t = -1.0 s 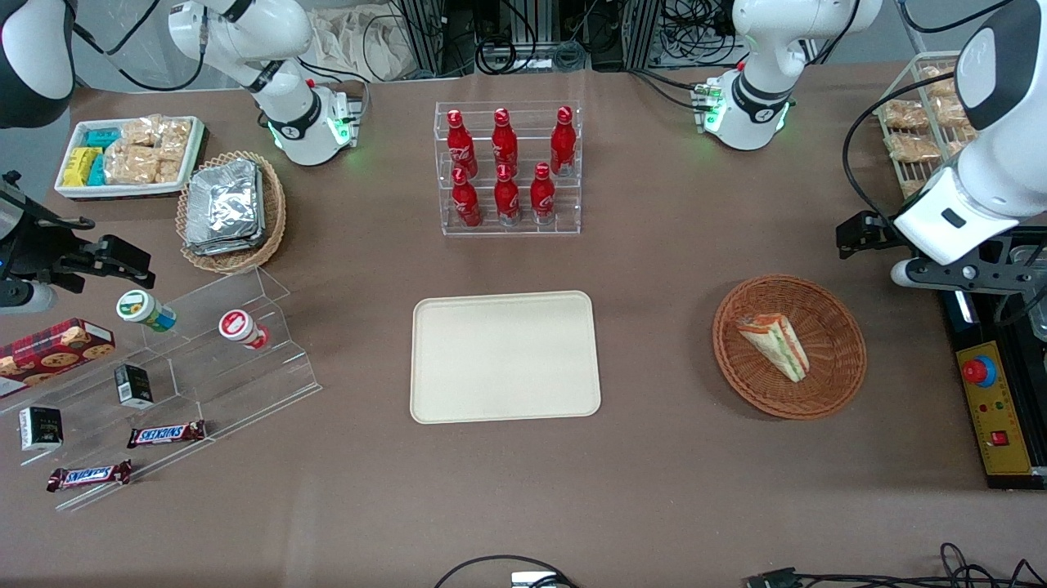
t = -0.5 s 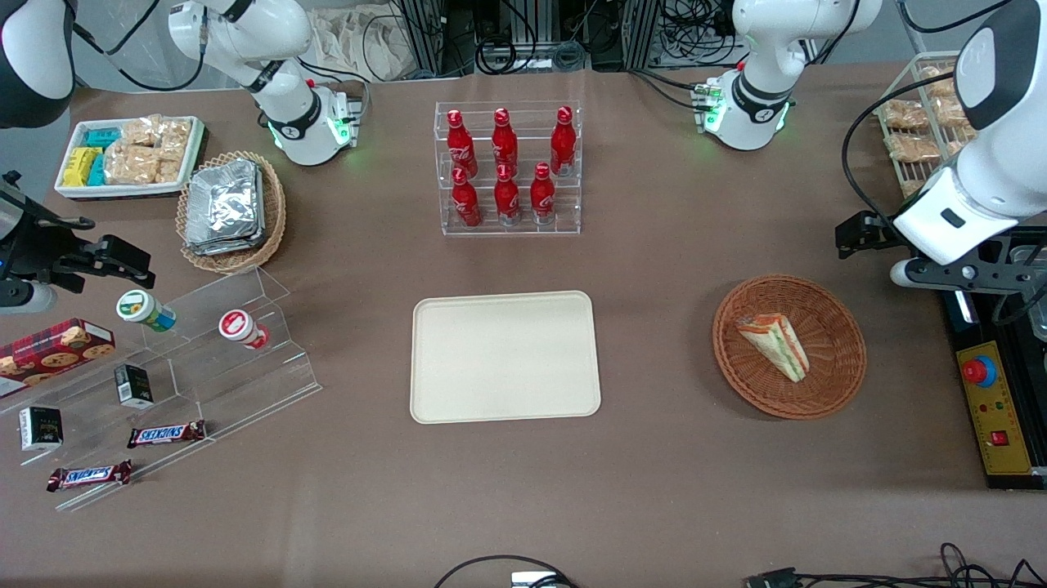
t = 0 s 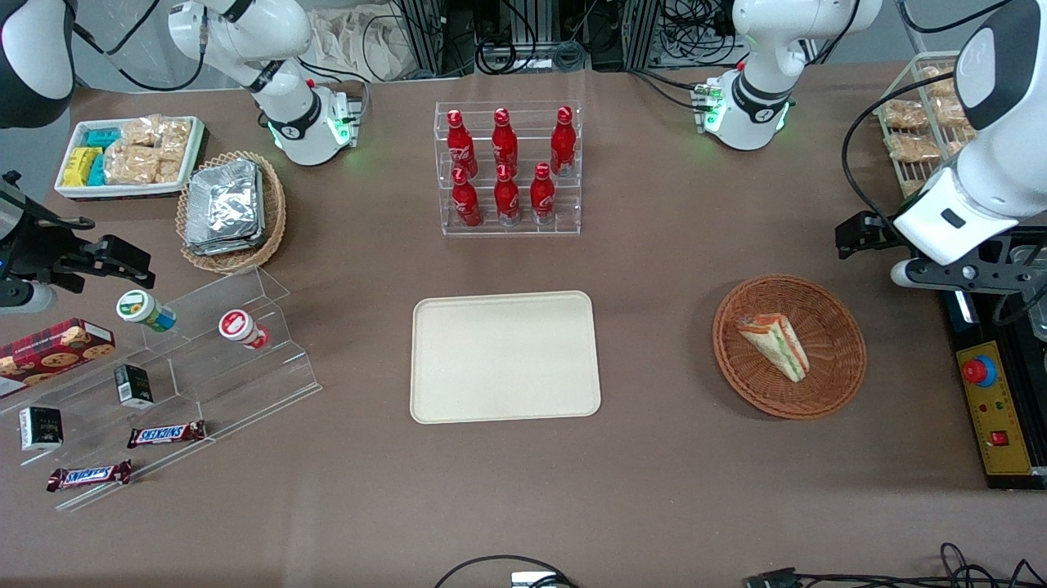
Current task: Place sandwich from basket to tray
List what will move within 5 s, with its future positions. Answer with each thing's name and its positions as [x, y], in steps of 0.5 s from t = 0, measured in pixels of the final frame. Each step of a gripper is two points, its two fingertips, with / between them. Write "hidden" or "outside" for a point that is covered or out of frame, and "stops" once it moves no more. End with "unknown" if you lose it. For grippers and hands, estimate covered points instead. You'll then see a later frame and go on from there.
wrapped triangular sandwich: [777, 345] [777, 345] [777, 345] [777, 345] [777, 345] [777, 345] [777, 345] hidden hidden hidden [571, 364]
gripper: [844, 254]/[910, 258] [843, 255]/[909, 258] [821, 285]/[875, 266] [786, 331]/[827, 305] [767, 353]/[802, 328] [757, 352]/[788, 329] [779, 343]/[794, 336] [720, 335]/[731, 333] [609, 337]/[619, 338] [572, 349]/[581, 350] [563, 358]/[589, 361]

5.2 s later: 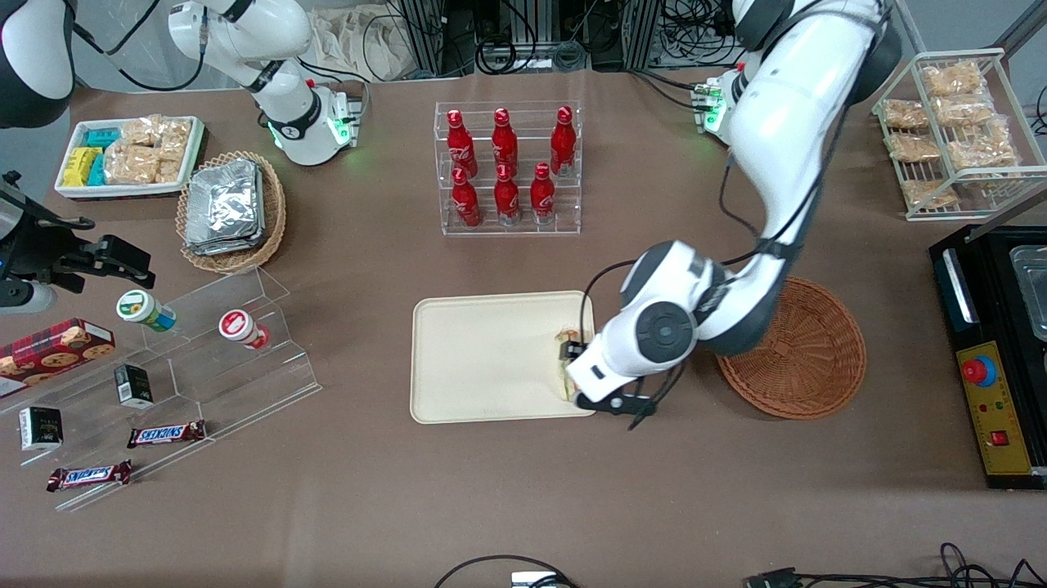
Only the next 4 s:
gripper: [574, 358]/[617, 362] [742, 302]/[802, 298] [850, 259]/[915, 258] [827, 260]/[891, 259] [822, 244]/[885, 243] [832, 243]/[897, 242] stops

